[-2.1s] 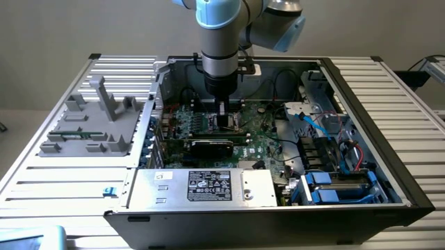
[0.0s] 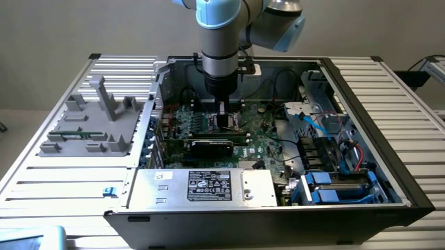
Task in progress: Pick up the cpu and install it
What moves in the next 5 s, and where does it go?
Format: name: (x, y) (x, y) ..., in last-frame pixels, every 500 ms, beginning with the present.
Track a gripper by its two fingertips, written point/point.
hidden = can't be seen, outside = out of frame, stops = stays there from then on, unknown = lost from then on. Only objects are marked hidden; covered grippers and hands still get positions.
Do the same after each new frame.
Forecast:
gripper: (223, 129)/(222, 115) (223, 126)/(222, 111) (223, 121)/(223, 106) (224, 115)/(223, 100) (225, 111)/(224, 96) (226, 107)/(225, 92) (227, 102)/(226, 87) stops

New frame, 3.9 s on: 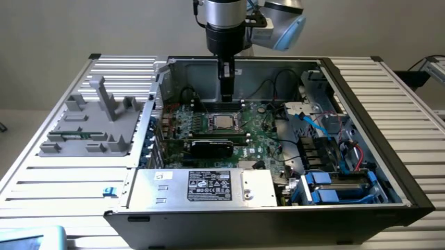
gripper: (227, 101)/(226, 86) (227, 101)/(226, 86) (227, 100)/(226, 87) (227, 97)/(226, 91) (227, 95)/(227, 94) (230, 95)/(230, 94) (236, 95)/(236, 94) (243, 96)/(243, 95) (250, 98)/(250, 98) (256, 101)/(256, 100) (262, 103)/(262, 103)

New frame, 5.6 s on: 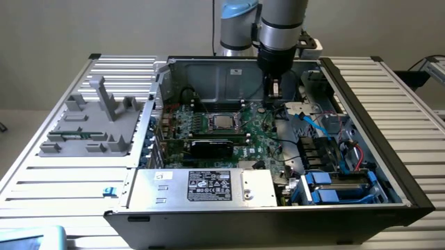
metal CPU socket cover: (238, 115) (238, 115) (238, 115) (238, 115) (238, 115) (236, 116) (233, 116) (230, 117) (227, 117) (225, 119) (224, 122)
gripper: (267, 106)/(267, 106) (267, 109)/(267, 108) (266, 111)/(266, 111) (263, 112)/(263, 112) (261, 113)/(261, 112) (258, 112)/(258, 111) (255, 109)/(255, 109) (247, 109)/(247, 109) (239, 109)/(239, 109) (232, 109)/(232, 109) (225, 110)/(225, 109)

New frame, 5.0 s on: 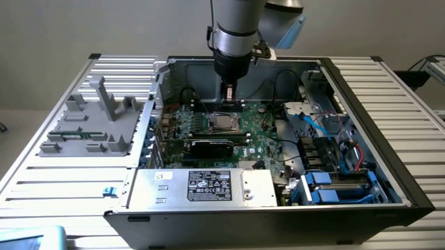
gripper: (225, 110)/(225, 109) (221, 111)/(221, 111) (216, 114)/(216, 113) (213, 116)/(213, 115) (213, 118)/(213, 117) (212, 120)/(212, 120) (212, 121)/(212, 121) (211, 122)/(211, 122) (210, 122)/(210, 122) (209, 122)/(209, 122) (206, 121)/(206, 120)

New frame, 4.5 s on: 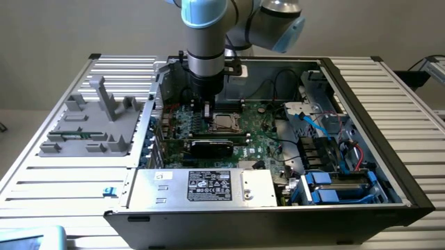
gripper: (209, 122)/(209, 122) (206, 121)/(206, 120) (203, 117)/(203, 117) (202, 112)/(202, 112) (202, 107)/(202, 106) (200, 100)/(200, 100) (196, 94)/(196, 94) (194, 90)/(194, 89) stops

